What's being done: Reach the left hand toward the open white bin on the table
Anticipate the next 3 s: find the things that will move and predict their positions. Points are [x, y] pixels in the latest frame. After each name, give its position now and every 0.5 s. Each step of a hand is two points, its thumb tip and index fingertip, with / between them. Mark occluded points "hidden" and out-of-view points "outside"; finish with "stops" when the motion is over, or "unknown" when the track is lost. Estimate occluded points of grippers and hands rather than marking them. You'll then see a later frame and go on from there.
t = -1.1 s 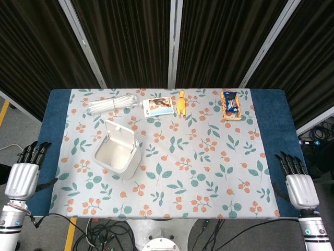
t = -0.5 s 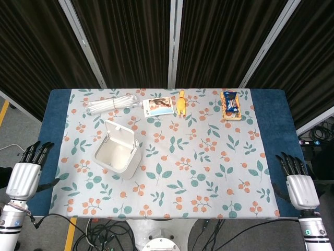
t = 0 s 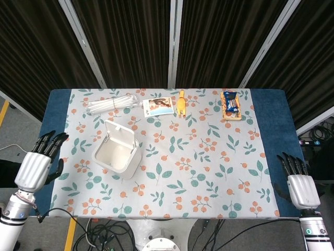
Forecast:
white bin lid: [120, 134] [120, 134] [120, 134] [117, 138] [116, 147] [117, 150] [117, 151]
left robot hand: [61, 159]/[68, 135] [94, 147]/[109, 126] [110, 142]/[128, 123] [106, 146]/[124, 128] [97, 156]/[115, 137] [97, 160]/[113, 143] [98, 162]/[114, 145]

